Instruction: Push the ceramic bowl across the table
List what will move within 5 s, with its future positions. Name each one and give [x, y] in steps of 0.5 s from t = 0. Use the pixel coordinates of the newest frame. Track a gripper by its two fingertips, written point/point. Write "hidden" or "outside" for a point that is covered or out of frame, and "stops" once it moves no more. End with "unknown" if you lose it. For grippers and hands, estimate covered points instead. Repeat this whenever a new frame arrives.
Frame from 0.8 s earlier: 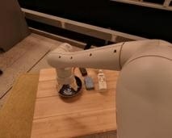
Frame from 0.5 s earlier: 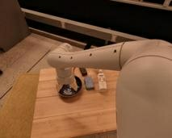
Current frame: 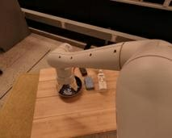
black ceramic bowl: [69, 86] [69, 86] [69, 86] [69, 86] [69, 86] [69, 86] [69, 86] [69, 86] [67, 86] [62, 85] [61, 85]
robot's right gripper: [60, 91]/[76, 89] [60, 91]/[76, 89] [60, 91]/[76, 89] [61, 89]/[78, 87] [65, 81]/[81, 78] [66, 79]/[80, 76] [64, 84]/[77, 80] [65, 87]/[77, 82] [58, 86]/[70, 81] [51, 82]/[63, 77] [50, 81]/[62, 76]

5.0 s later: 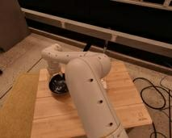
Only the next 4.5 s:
black ceramic bowl: [61, 85] [61, 85] [61, 85] [61, 85] [61, 85] [61, 85] [56, 84] [49, 83] [40, 84] [37, 94]
robot's right gripper: [50, 81]/[62, 76] [62, 73]/[75, 67] [61, 76]/[74, 70] [59, 77]/[72, 71] [60, 82]/[73, 77] [56, 87]/[68, 80] [56, 92]/[67, 85] [41, 87]/[51, 78] [31, 88]/[42, 79] [21, 91]/[31, 82]

